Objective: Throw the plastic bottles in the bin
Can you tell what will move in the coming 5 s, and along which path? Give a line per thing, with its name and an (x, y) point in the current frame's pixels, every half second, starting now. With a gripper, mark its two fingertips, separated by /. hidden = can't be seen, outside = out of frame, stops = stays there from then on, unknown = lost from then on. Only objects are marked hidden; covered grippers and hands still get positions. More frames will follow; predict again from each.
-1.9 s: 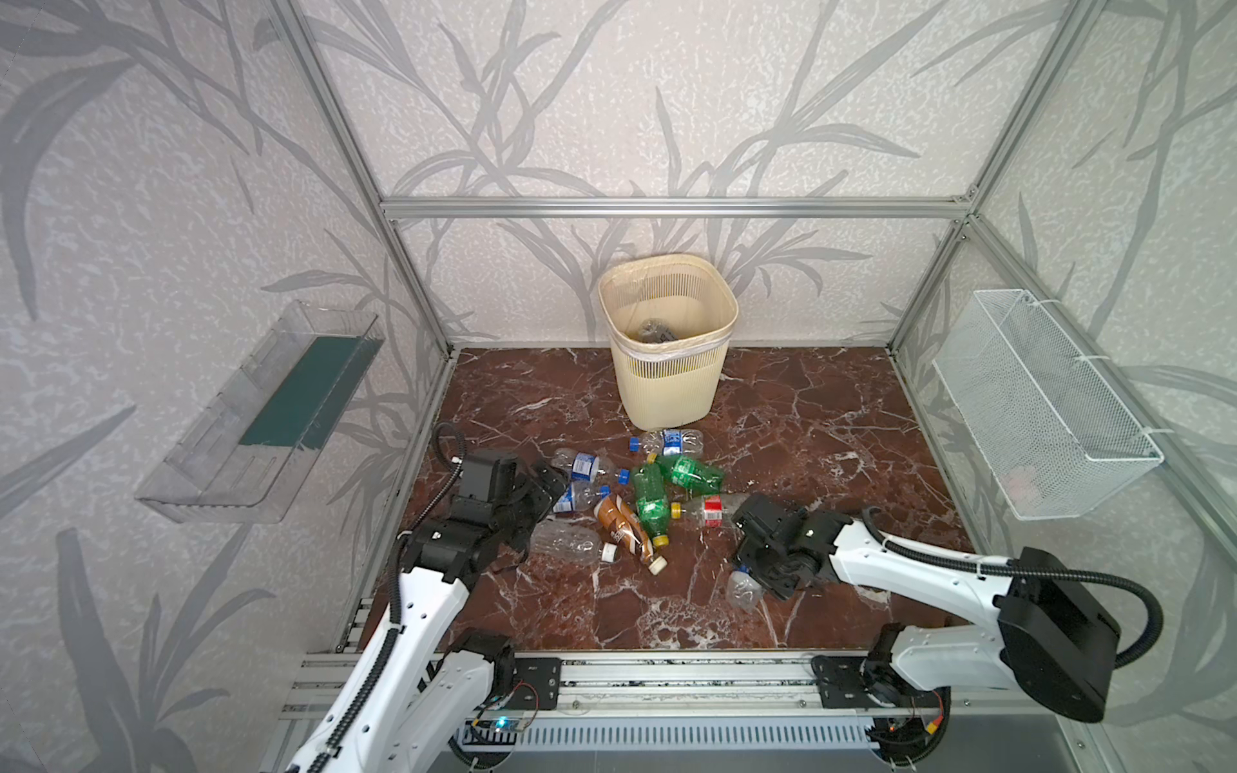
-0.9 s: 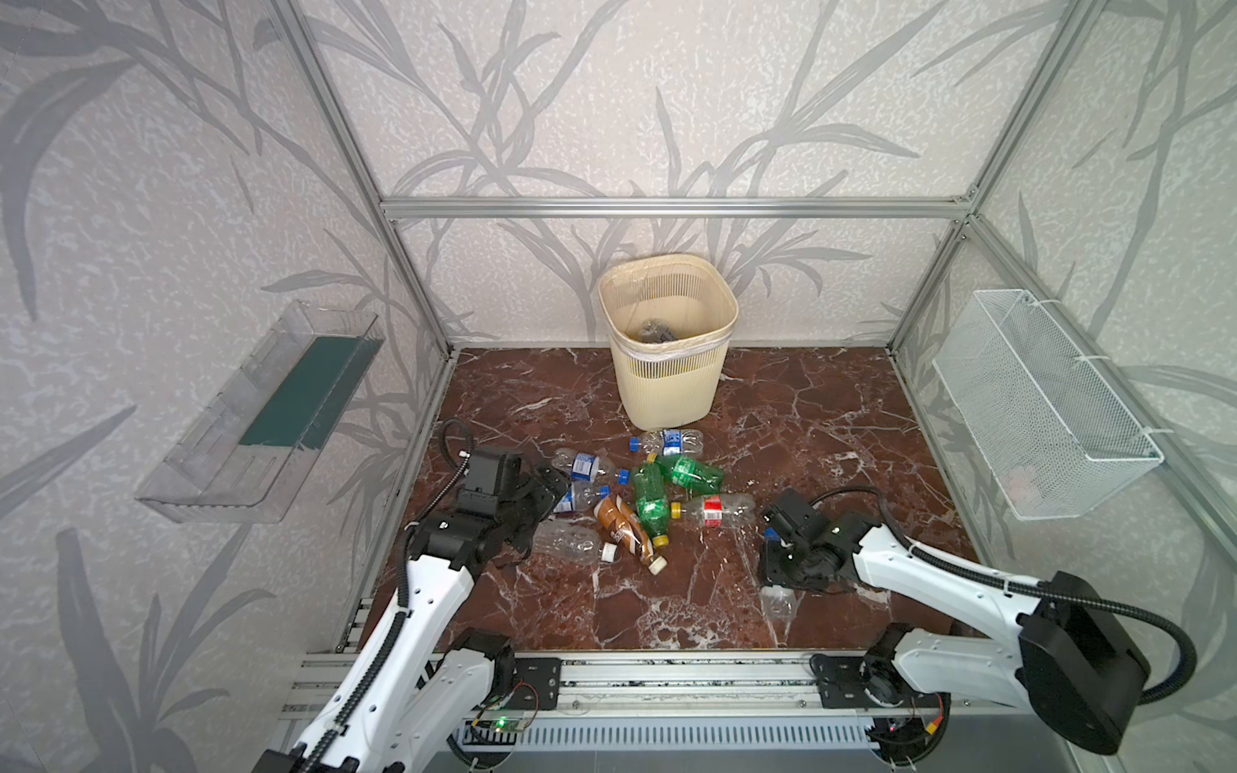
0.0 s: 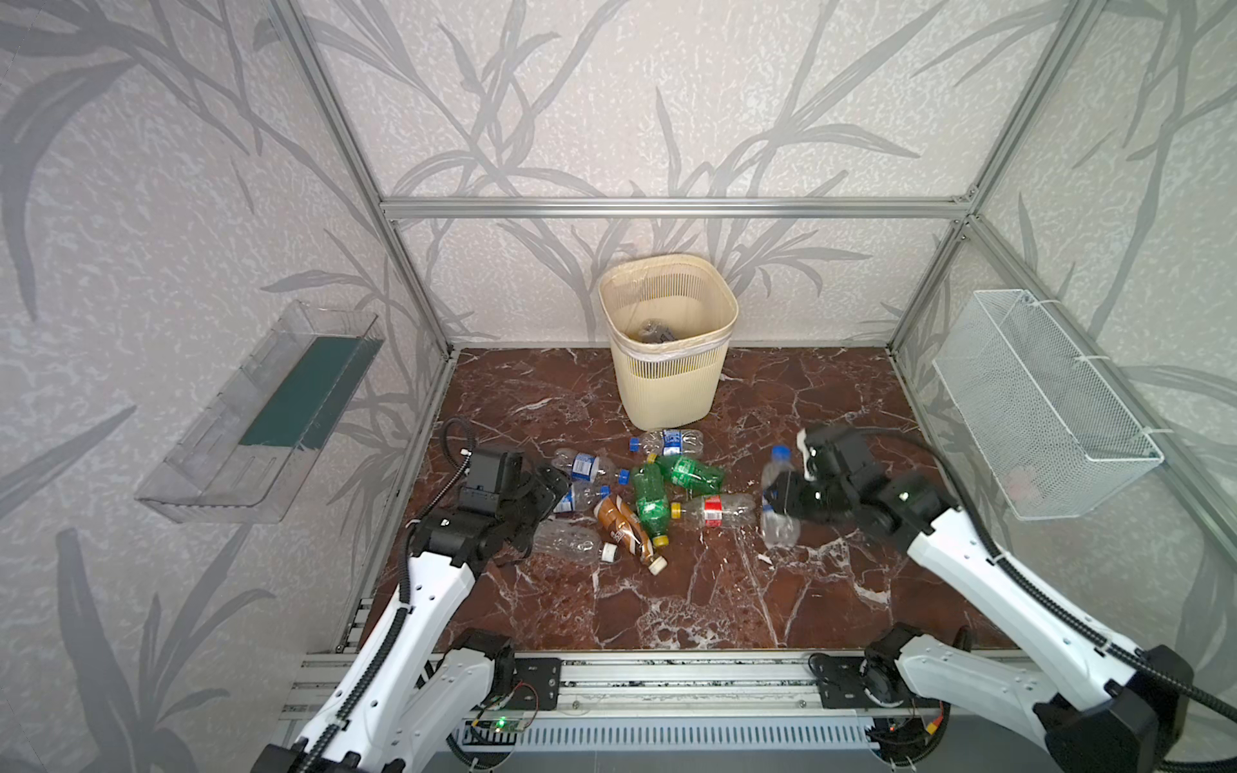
clear bottle with blue cap and label: (779, 499) (673, 298) (663, 336) stops
clear bottle with white cap: (568, 543) (568, 543) (568, 543) (568, 543) (568, 543) (568, 543) (568, 544) (567, 547) (564, 555) (556, 576) (556, 579)
robot's left gripper: (538, 517)/(567, 476) (534, 487)/(563, 445) (528, 518)/(557, 475) (535, 536)/(559, 492) (544, 569)/(563, 523) (556, 572)/(576, 527) (559, 571)/(580, 528) (557, 571)/(579, 532) (553, 572)/(572, 539) (546, 590)/(565, 557) (546, 592)/(565, 563)
robot's right gripper: (766, 494)/(789, 500) (727, 292)/(767, 308) (773, 453)/(810, 467) (762, 487)/(795, 503) stops

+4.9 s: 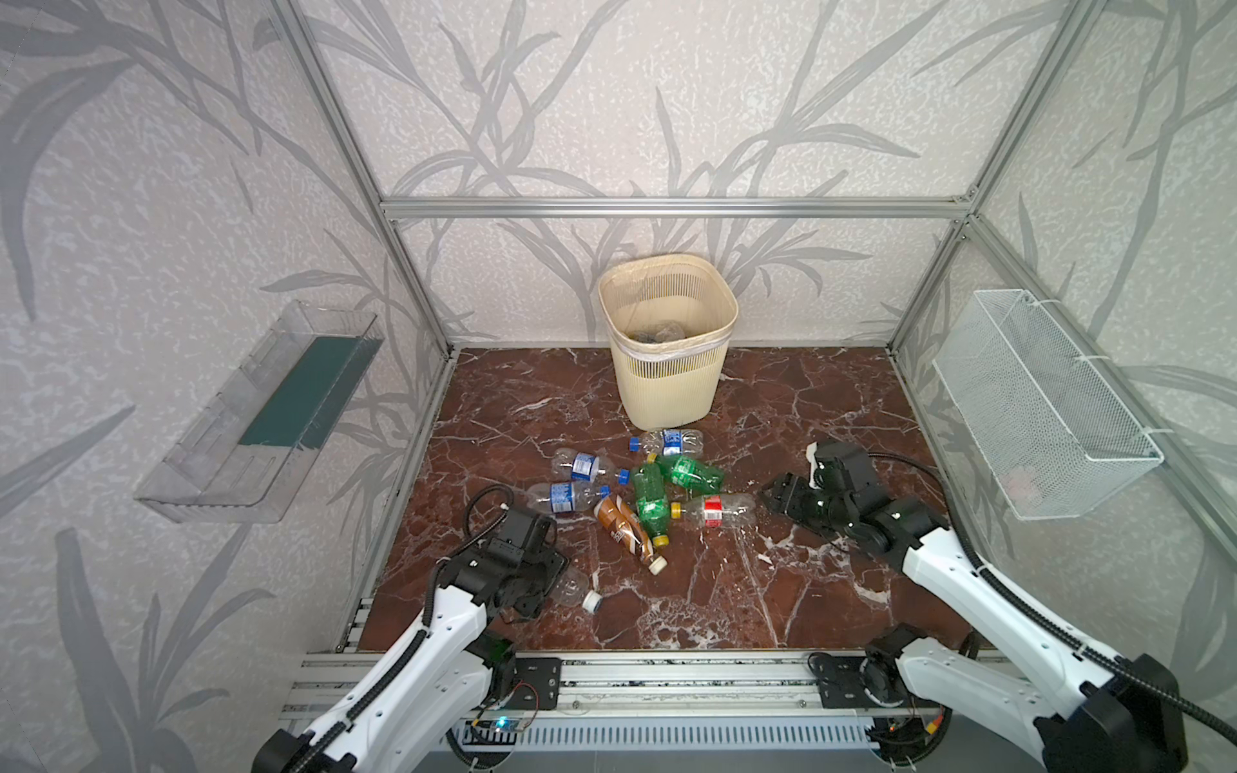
clear bottle with white cap: (555, 582) (559, 566) (614, 362) (644, 307) (649, 317) stops
clear bottle with red label and yellow cap: (715, 510) (715, 510) (715, 510) (715, 510) (715, 510) (715, 510) (715, 510) (718, 513) (738, 533) (753, 553) (754, 461)
robot's left gripper: (546, 592)/(565, 562) (548, 585)/(568, 558) (582, 395)/(603, 370) (539, 353)/(576, 312) (530, 497)/(566, 460) (545, 519)/(575, 480) stops
robot's right gripper: (758, 492)/(788, 509) (759, 493)/(788, 510) (760, 491)/(790, 508) (769, 474)/(799, 491) (764, 501)/(792, 522) (735, 499)/(759, 530) (717, 495)/(741, 530) (714, 494)/(736, 524) (736, 516)/(757, 533) (744, 540)/(766, 548) (748, 501)/(770, 505)

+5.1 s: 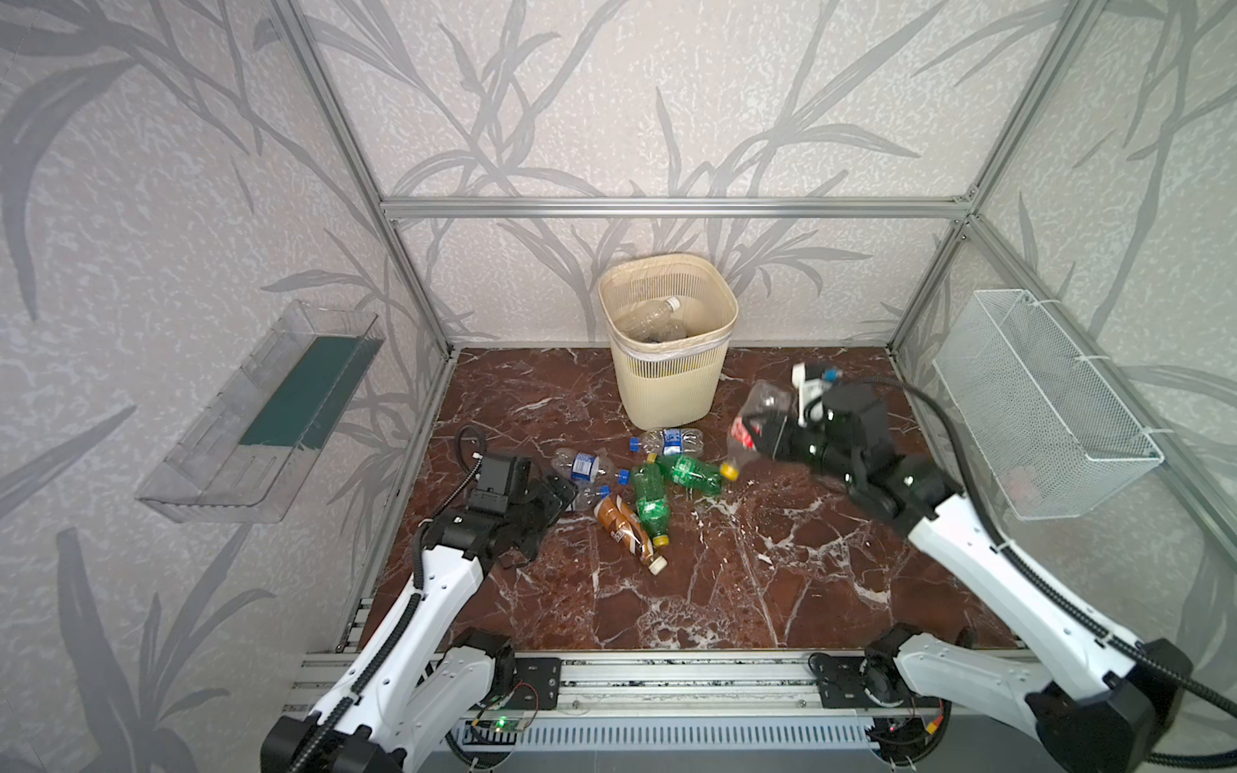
clear bottle with white cap: (649, 317) (675, 323) (659, 321) stops
clear bottle with red label and yellow cap: (754, 425) (653, 334) hidden hidden hidden hidden hidden hidden hidden hidden hidden
clear bottle with blue cap and label: (566, 499) (566, 499) (566, 499) (566, 499) (566, 499) (566, 499) (566, 499) (567, 501) (560, 512) (538, 550) (530, 564)
robot's left gripper: (547, 527)/(576, 486) (538, 496)/(567, 454) (537, 520)/(567, 479) (539, 541)/(563, 498) (544, 541)/(558, 498) (553, 529)/(562, 486) (561, 519)/(570, 477) (564, 520)/(573, 483) (553, 522)/(562, 490) (533, 560)/(553, 530) (524, 583)/(549, 546)
robot's right gripper: (744, 420)/(766, 424) (739, 331)/(781, 343) (760, 473)/(796, 486) (743, 494)/(777, 506) stops

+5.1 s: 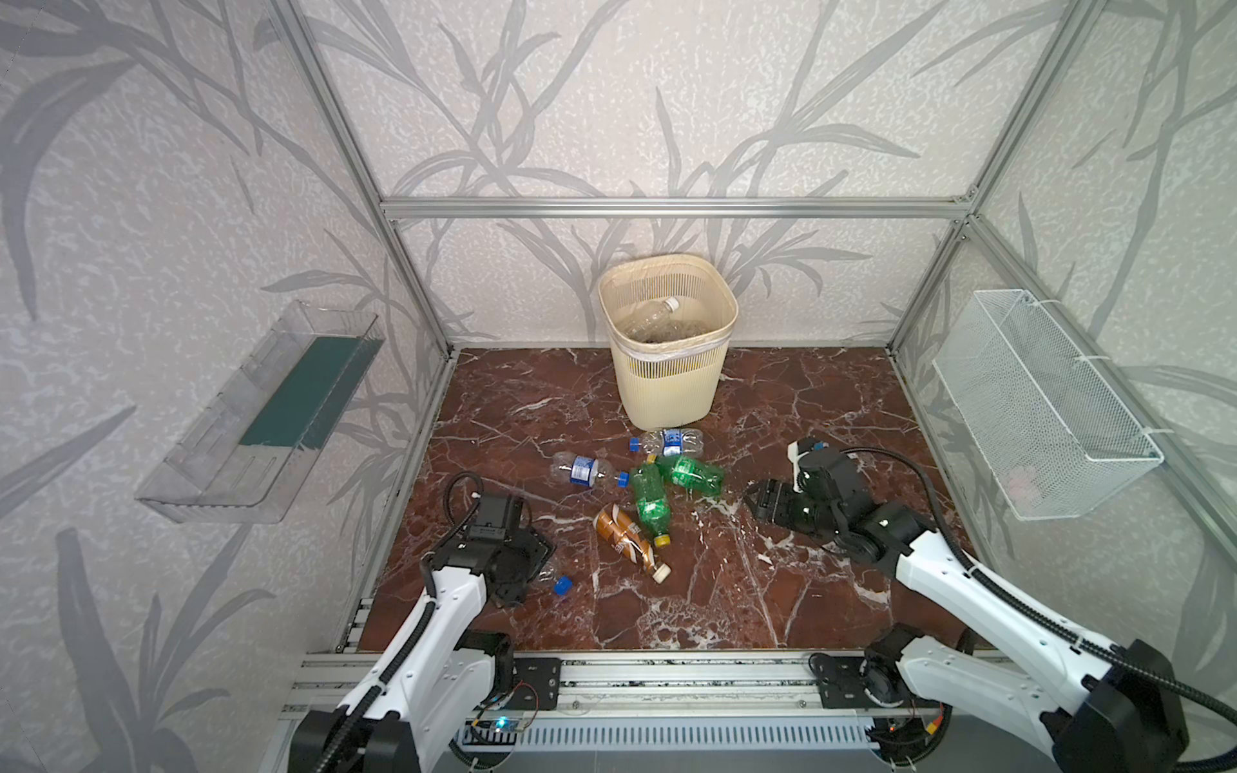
clear bottle with blue cap and label: (530, 564) (532, 553) (615, 238) (637, 278) (660, 318) (669, 334) stops
robot's left gripper: (525, 583)/(549, 549) (534, 560)/(551, 537) (585, 254)/(612, 216) (528, 433)/(565, 396) (532, 501)/(567, 464) (535, 520)/(567, 482) (536, 537)/(566, 498) stops
robot's right gripper: (744, 496)/(776, 507) (745, 497)/(777, 507) (764, 485)/(797, 497) (768, 497)/(801, 509) (750, 508)/(782, 519) (697, 522)/(731, 524) (632, 535)/(662, 521) (607, 549)/(638, 525) (614, 557)/(636, 539) (612, 560)/(638, 540) (600, 551)/(623, 534)

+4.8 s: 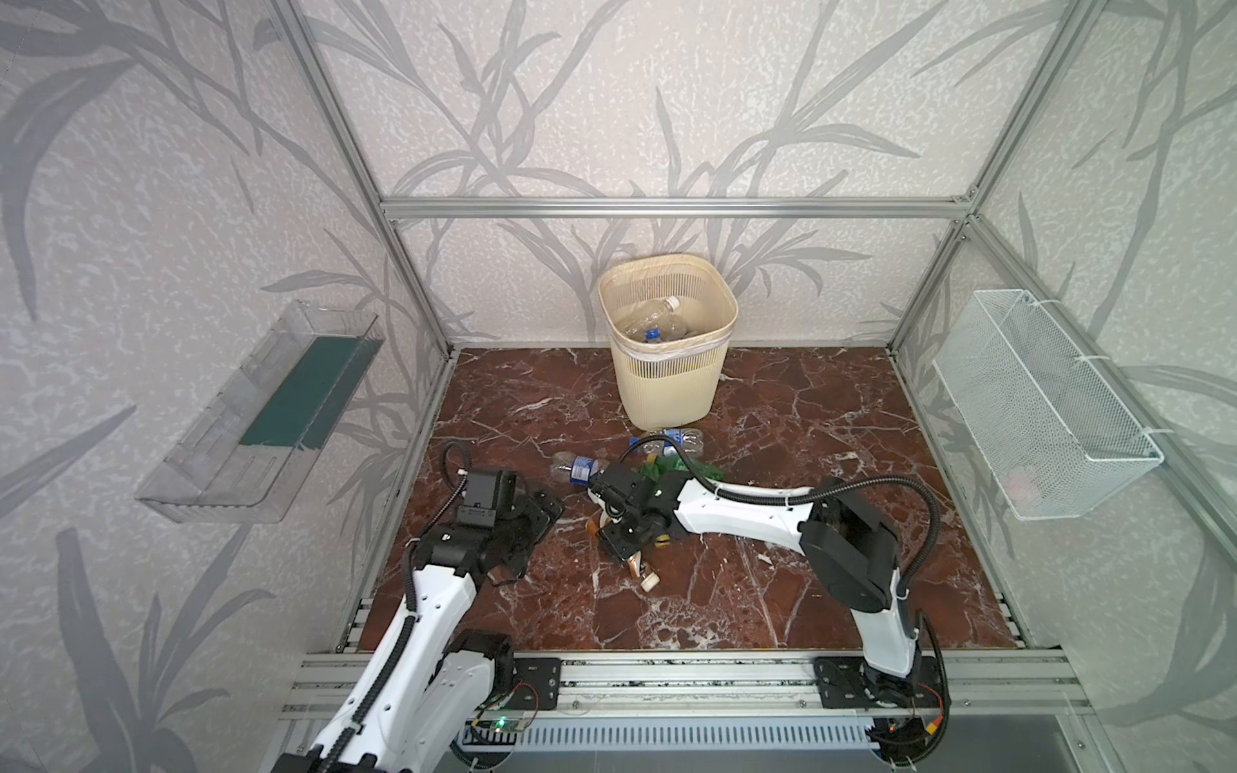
brown bottle with cream cap: (618, 545) (624, 549) (687, 563) (745, 568) (731, 342) (685, 320) (676, 327) stops
clear bottle with blue cap and label: (588, 472) (588, 472) (588, 472) (588, 472) (588, 472) (588, 472) (588, 472) (588, 472) (588, 472) (586, 474) (573, 505)
robot's left gripper: (534, 543)/(562, 503) (533, 543)/(562, 503) (535, 544)/(563, 504) (536, 544)/(564, 504) (538, 528)/(565, 488) (534, 511)/(561, 470) (538, 522)/(561, 479) (559, 512)/(576, 468) (574, 495)/(588, 456) (579, 489)/(591, 460) (563, 513)/(579, 490)
robot's right gripper: (603, 554)/(628, 535) (610, 556)/(630, 540) (669, 569)/(688, 556) (744, 562)/(766, 558) (721, 371)/(748, 372) (730, 368)/(774, 372) (757, 499)/(794, 509) (746, 495)/(778, 507) stops

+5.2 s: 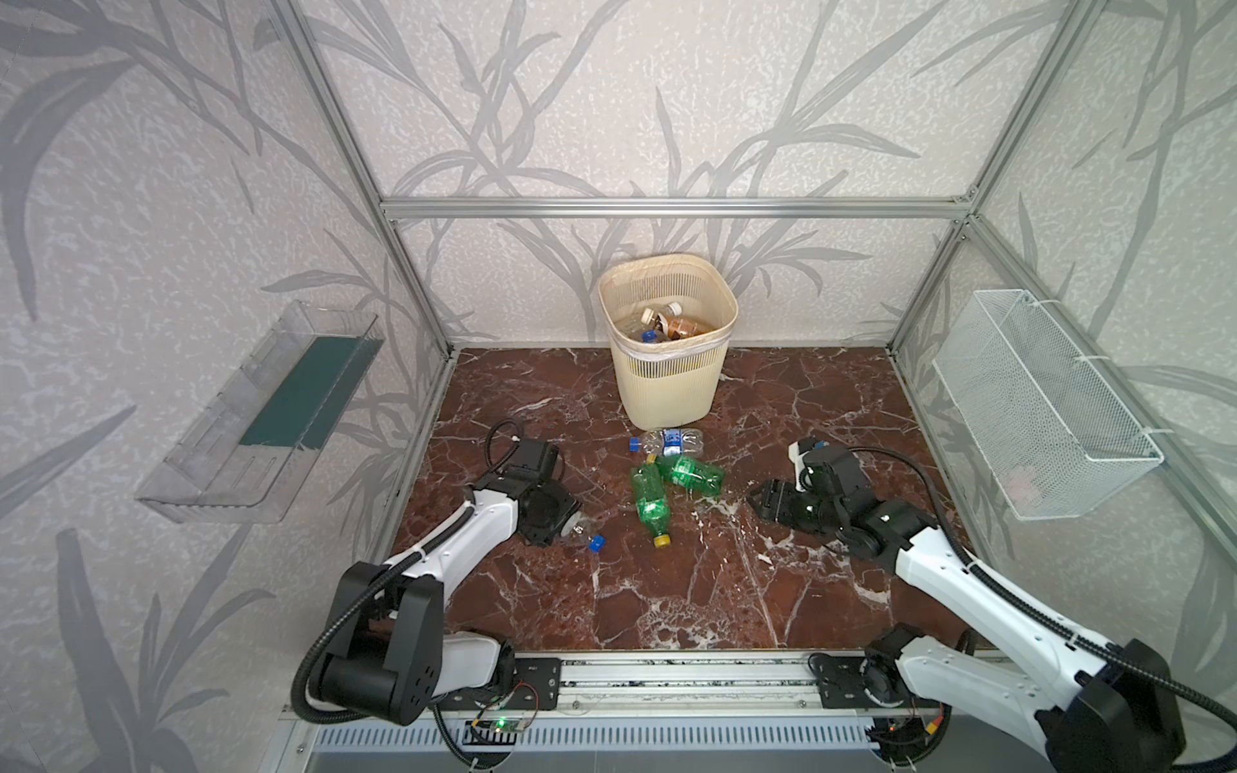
clear bottle with blue cap and label: (566, 520) (554, 546) (551, 549) (553, 528) (572, 413) (642, 263) (678, 301) stops
robot's left gripper: (555, 530)/(575, 507) (542, 565)/(573, 537) (544, 571)/(572, 545) (547, 568)/(572, 544) (563, 483)/(584, 459) (571, 330)/(604, 291) (532, 489)/(562, 452) (539, 509)/(567, 472) (541, 526)/(569, 488) stops
robot's right gripper: (747, 498)/(776, 507) (741, 500)/(770, 509) (741, 500)/(770, 509) (742, 499)/(770, 508) (745, 498)/(773, 507) (756, 485)/(785, 495) (748, 497)/(777, 506) (718, 508)/(748, 513) (657, 498)/(691, 497) (632, 501)/(669, 494) (637, 508)/(664, 502)

